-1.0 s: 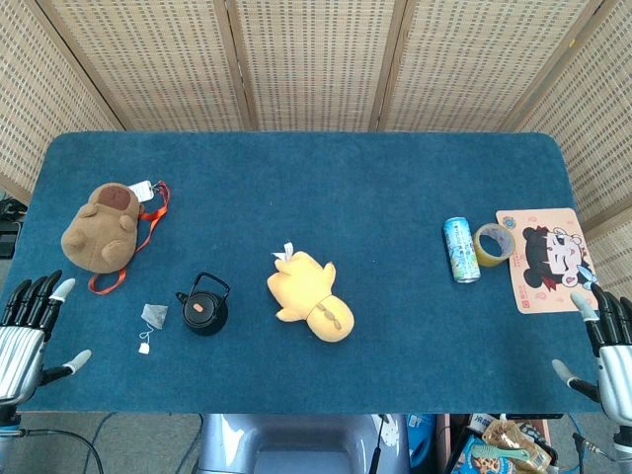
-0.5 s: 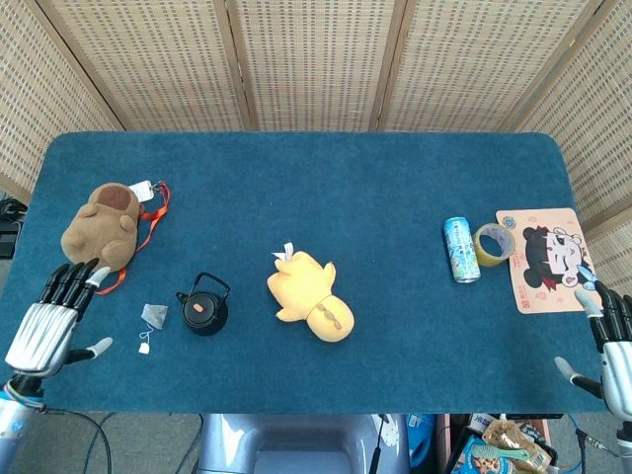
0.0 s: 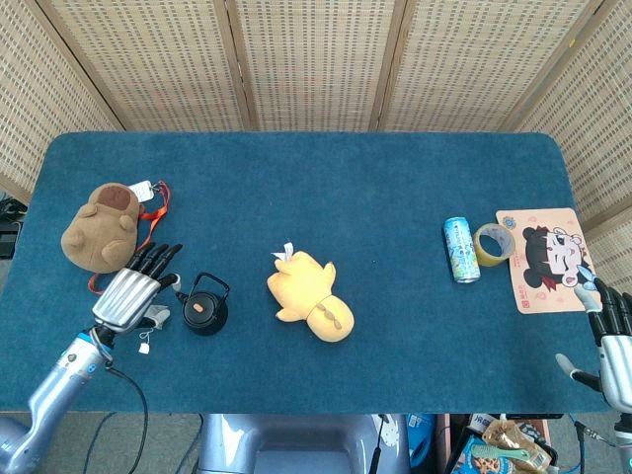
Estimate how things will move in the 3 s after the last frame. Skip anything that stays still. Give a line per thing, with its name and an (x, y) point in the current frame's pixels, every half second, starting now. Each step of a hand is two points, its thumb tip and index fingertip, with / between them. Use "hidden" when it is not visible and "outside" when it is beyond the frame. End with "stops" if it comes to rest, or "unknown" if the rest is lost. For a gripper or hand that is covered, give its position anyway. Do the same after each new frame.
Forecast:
black teapot lid: (199, 309) (199, 309) (199, 309) (199, 309) (198, 306) (167, 307) (150, 322)
left hand: (167, 313)/(178, 287) (186, 310)/(195, 294) (194, 312)/(202, 298) (197, 312)/(204, 301) (195, 310)/(200, 300) (165, 311)/(169, 301) (149, 327)/(152, 317)

